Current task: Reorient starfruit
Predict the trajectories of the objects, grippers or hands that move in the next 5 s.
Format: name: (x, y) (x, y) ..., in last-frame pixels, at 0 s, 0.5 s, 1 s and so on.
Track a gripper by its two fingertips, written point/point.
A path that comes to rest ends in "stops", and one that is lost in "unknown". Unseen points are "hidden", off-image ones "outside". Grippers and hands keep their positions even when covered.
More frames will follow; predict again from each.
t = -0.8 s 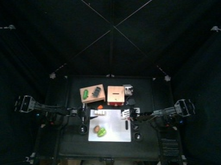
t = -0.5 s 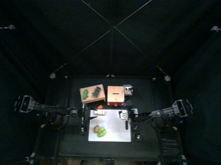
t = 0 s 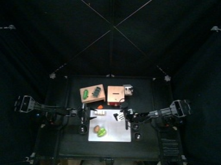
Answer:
green starfruit: (102, 132) (102, 132) (102, 132) (102, 132) (102, 132) (102, 132) (102, 132) (102, 132) (102, 131) (105, 127) (108, 123)
brown egg: (97, 129) (97, 129) (97, 129) (97, 129) (97, 129) (97, 129) (97, 129) (96, 129) (95, 128) (94, 133) (91, 144)
robot's left gripper: (97, 110)/(96, 118) (93, 109)/(93, 117) stops
robot's right gripper: (112, 116)/(118, 112) (108, 121)/(112, 115) (104, 132)/(105, 123) (103, 136)/(103, 127) (101, 135)/(100, 127) (101, 136)/(100, 127) (101, 135)/(100, 127) (101, 134)/(101, 127) (104, 134)/(103, 126) (104, 130)/(106, 123) (106, 125)/(111, 120)

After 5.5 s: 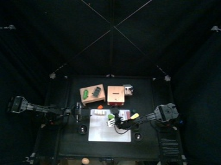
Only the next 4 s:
green starfruit: (112, 119) (113, 119) (113, 120) (113, 120) (114, 120) (115, 120) stops
robot's left gripper: (91, 109)/(91, 117) (91, 109)/(91, 117) (86, 110)/(86, 118) stops
robot's right gripper: (108, 120)/(114, 118) (109, 120)/(115, 118) (109, 120)/(115, 118) (109, 121)/(115, 120) (109, 121)/(115, 122) (111, 122)/(117, 123) (110, 122)/(117, 124) (110, 123)/(117, 125) (112, 128)/(119, 129)

